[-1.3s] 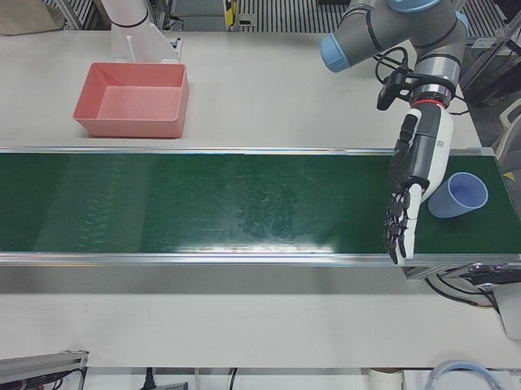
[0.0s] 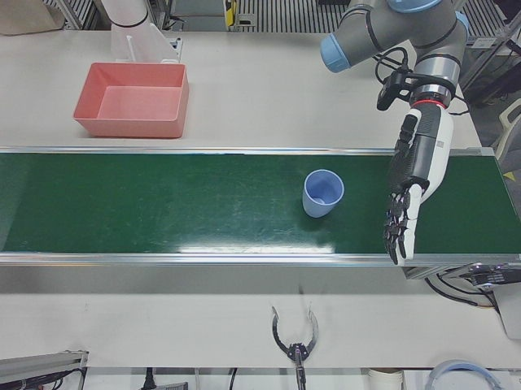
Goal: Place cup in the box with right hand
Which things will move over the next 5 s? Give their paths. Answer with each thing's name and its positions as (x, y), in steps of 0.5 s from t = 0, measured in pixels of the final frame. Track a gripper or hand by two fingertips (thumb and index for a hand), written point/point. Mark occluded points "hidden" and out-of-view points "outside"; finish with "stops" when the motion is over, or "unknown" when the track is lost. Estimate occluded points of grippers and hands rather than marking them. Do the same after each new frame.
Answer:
blue plastic cup: (322, 193) (263, 193) (205, 193) (150, 192) (95, 192) (41, 192) (2, 192) hidden hidden hidden hidden
two-pronged grabber: (274, 308)/(310, 310) (272, 309)/(304, 312) (270, 310)/(298, 313) stops

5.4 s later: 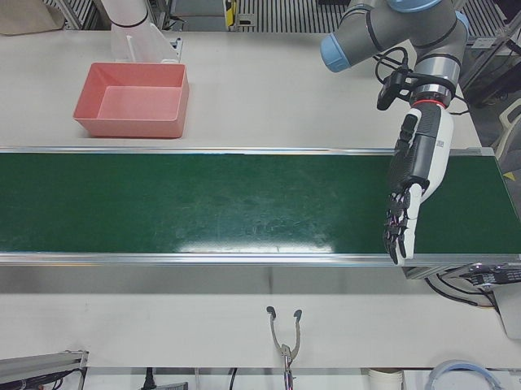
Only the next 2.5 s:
blue plastic cup: hidden hidden (35, 39) (50, 37) (73, 55) (97, 95)
left robot hand: outside outside (39, 30)/(67, 46) (57, 21)/(80, 45) (70, 15)/(90, 44) outside

